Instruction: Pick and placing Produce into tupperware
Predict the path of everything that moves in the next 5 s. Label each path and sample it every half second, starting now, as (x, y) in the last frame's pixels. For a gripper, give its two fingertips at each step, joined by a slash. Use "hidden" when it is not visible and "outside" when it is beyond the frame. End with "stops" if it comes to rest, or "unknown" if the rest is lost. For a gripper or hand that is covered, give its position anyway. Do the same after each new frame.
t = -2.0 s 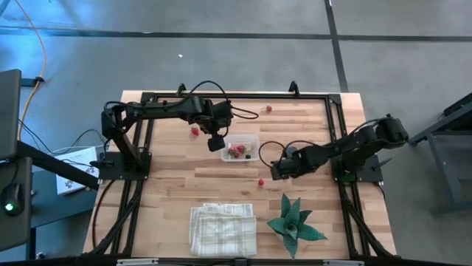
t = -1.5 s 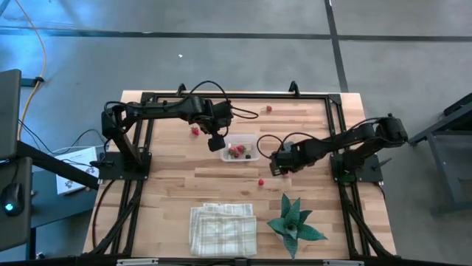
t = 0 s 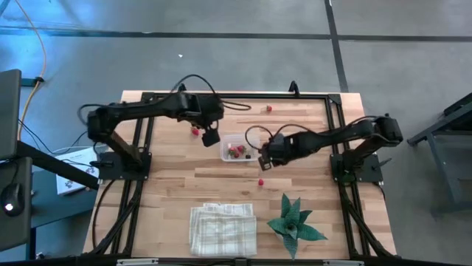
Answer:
robot's left gripper: (210, 120)/(215, 133) (195, 105)/(202, 116) (190, 104)/(198, 115) (190, 105)/(198, 116) (190, 105)/(198, 116) (184, 112)/(195, 121) (186, 119)/(198, 122) (188, 122)/(200, 123) (186, 124)/(198, 123) (185, 123)/(197, 121) (188, 126)/(200, 124)
robot's right gripper: (273, 159)/(273, 159) (264, 126)/(264, 126) (261, 124)/(261, 124) (244, 138)/(244, 138) (241, 150)/(245, 146) (243, 145)/(248, 140) (253, 129)/(258, 125) (266, 127)/(270, 121) stops

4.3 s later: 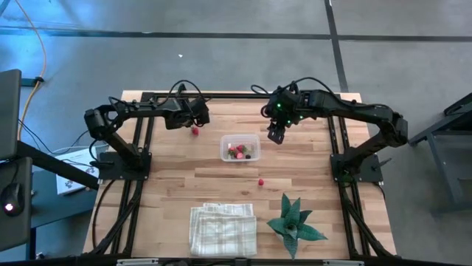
red strawberry: (195, 131) (195, 131) (195, 131) (195, 131) (196, 132) (208, 127) (217, 135) (226, 142) (231, 147) hidden hidden
robot's left gripper: (185, 123)/(197, 121) (186, 125)/(198, 124) (189, 128)/(200, 127) (193, 127)/(197, 126) (197, 125)/(197, 125) (211, 120)/(211, 120) (235, 130)/(235, 130) (242, 139)/(242, 139) (242, 139)/(242, 139) (238, 139)/(240, 141) (232, 134)/(238, 142)
robot's right gripper: (268, 128)/(271, 121) (268, 128)/(271, 121) (268, 128)/(271, 121) (268, 128)/(271, 121) (268, 128)/(271, 121) (268, 126)/(272, 119) (270, 120)/(275, 114) (272, 118)/(277, 113) stops

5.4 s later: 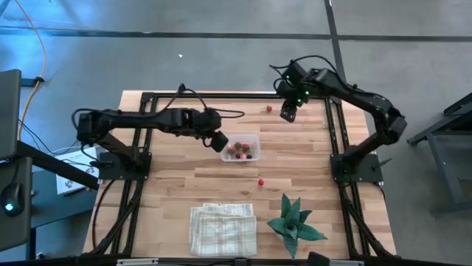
robot's right gripper: (282, 111)/(284, 104) (267, 102)/(269, 95) (258, 107)/(261, 101) (263, 108)/(265, 102) (259, 108)/(261, 102) (264, 114)/(267, 108) (288, 83)/(292, 78) (283, 81)/(287, 76) (268, 91)/(270, 88) (274, 120)/(274, 120) (265, 161)/(265, 161)

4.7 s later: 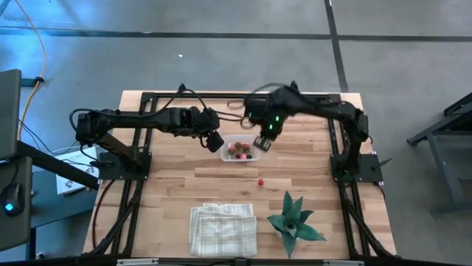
green potted succulent: (294, 225) (294, 225) (296, 227) (301, 230) (310, 234) (316, 235) (316, 235) (316, 235) (315, 233) stops
robot's left gripper: (211, 125)/(218, 134) (208, 126)/(213, 137) (202, 128)/(207, 139) (203, 131)/(208, 141) (203, 131)/(208, 141) (203, 132)/(209, 142) (203, 132)/(209, 142) (203, 132)/(209, 142) (205, 132)/(213, 140) stops
robot's right gripper: (268, 138)/(268, 138) (266, 178)/(266, 178) (270, 212)/(270, 212) (274, 222)/(274, 222) (290, 235)/(290, 235) (290, 234)/(290, 234) (270, 147)/(270, 147) (271, 103)/(272, 100) (261, 110)/(263, 105) stops

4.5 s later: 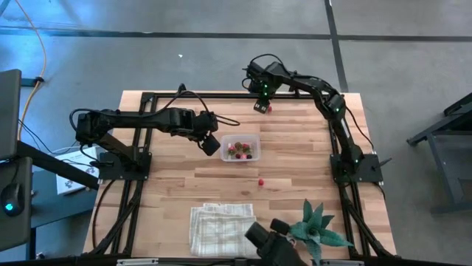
red radish with pale root: (268, 109) (268, 109) (268, 109) (268, 111) hidden hidden hidden hidden (249, 150) stops
robot's left gripper: (205, 132)/(212, 140) (205, 132)/(212, 140) (205, 132)/(212, 140) (205, 132)/(212, 140) (205, 130)/(212, 139) (204, 131)/(212, 139) (199, 132)/(206, 141) (201, 132)/(207, 141) (196, 131)/(203, 140) (193, 126)/(199, 136) (189, 123)/(195, 133)
robot's right gripper: (263, 107)/(266, 101) (263, 110)/(265, 105) (263, 110)/(265, 105) (263, 111)/(264, 109) (257, 112)/(257, 112) (245, 141)/(245, 141) (243, 146)/(243, 146) (245, 149)/(246, 148) (254, 150)/(256, 145) (257, 171)/(263, 165) (260, 187)/(267, 182)

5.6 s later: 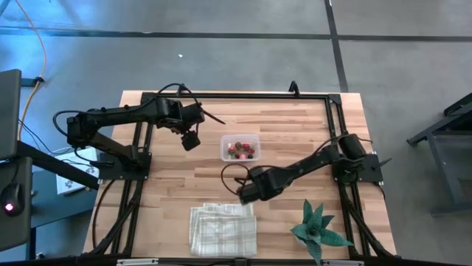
robot's left gripper: (186, 124)/(191, 134) (188, 123)/(194, 134) (191, 123)/(196, 133) (191, 123)/(196, 133) (191, 123)/(196, 133) (192, 123)/(196, 134) (173, 119)/(177, 126) (173, 133)/(173, 133) (179, 132)/(179, 132) (183, 135)/(183, 135) (185, 140)/(185, 140)
robot's right gripper: (253, 194)/(261, 190) (256, 184)/(263, 182) (256, 181)/(262, 180) (252, 169)/(254, 168) (248, 149)/(251, 148) (246, 148)/(255, 144) (282, 127)/(283, 127) (313, 111)/(313, 111) (330, 116)/(330, 116) (325, 132)/(325, 132) (303, 155)/(303, 155)

